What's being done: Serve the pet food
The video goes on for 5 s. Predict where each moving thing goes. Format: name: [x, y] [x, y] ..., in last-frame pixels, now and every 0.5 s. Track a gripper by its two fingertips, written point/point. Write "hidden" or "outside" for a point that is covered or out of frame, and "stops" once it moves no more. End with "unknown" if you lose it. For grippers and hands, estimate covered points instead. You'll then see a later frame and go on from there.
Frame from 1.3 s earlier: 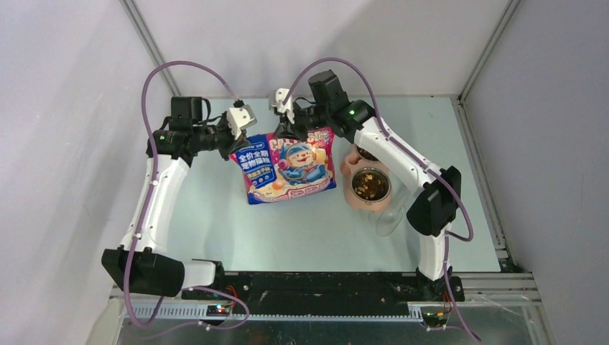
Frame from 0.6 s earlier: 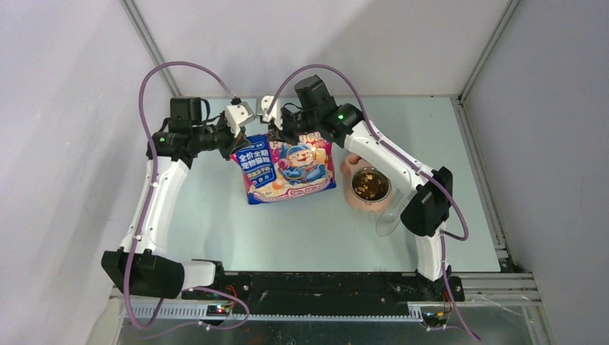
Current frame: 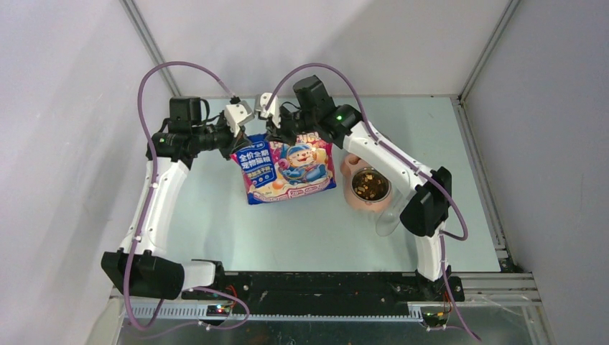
robot's left gripper: [252, 142]/[252, 142] [252, 142]/[252, 142] [253, 141]/[253, 141] [253, 141]/[253, 141] [253, 142]/[253, 142] [254, 142]/[254, 142] [253, 141]/[254, 143] [281, 120]/[286, 134] [291, 125]/[293, 133] [303, 131]/[303, 132] [299, 132]/[299, 132]
robot's right gripper: [264, 140]/[264, 140] [278, 138]/[278, 136] [293, 133]/[293, 133] [307, 129]/[307, 129] [322, 125]/[322, 125] [325, 125]/[325, 125] [333, 124]/[333, 124] stops

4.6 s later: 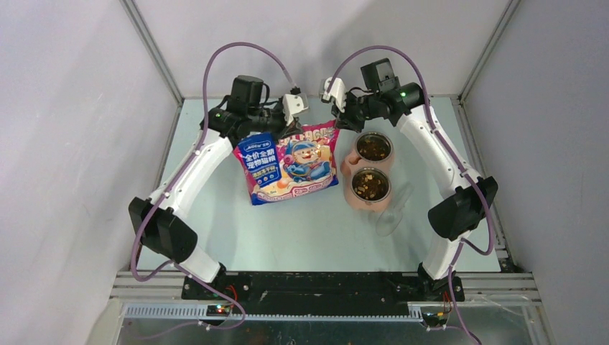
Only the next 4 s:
pink and blue cat food bag: [288, 163] [288, 163] [287, 162] [287, 162] [288, 161] [288, 160] [288, 159] [288, 154] [286, 148]
robot's left gripper: [304, 132]/[304, 132] [290, 134]/[290, 134] [277, 137]/[277, 137] [265, 138]/[265, 138] [253, 139]/[253, 139] [241, 141]/[241, 141] [239, 142]/[239, 142] [239, 129]/[239, 129] [239, 126]/[239, 126]
robot's right gripper: [335, 126]/[335, 126] [335, 126]/[335, 126] [333, 126]/[333, 126] [334, 126]/[334, 126] [334, 125]/[334, 125] [334, 125]/[334, 125] [334, 125]/[334, 125] [331, 111]/[331, 111] [330, 106]/[330, 106]

